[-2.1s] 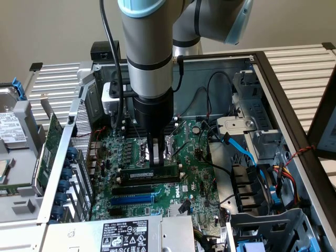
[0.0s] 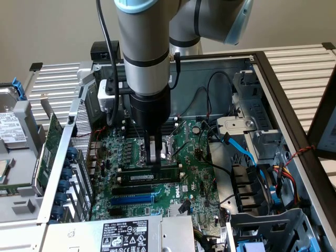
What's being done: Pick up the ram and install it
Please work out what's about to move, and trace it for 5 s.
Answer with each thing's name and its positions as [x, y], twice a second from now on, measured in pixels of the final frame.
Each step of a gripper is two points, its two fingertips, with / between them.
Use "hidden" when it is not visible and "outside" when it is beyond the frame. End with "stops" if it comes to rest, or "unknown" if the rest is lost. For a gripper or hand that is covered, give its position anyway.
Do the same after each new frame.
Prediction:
black two-finger gripper: [156, 172]/[155, 167] [155, 171]/[155, 167] [155, 171]/[154, 167] [153, 170]/[152, 167] [151, 169]/[151, 166] stops

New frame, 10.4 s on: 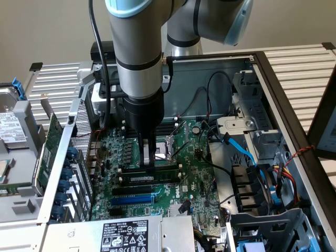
black two-finger gripper: [151, 175]/[151, 172] [150, 171]/[150, 169] [150, 169]/[150, 166] stops

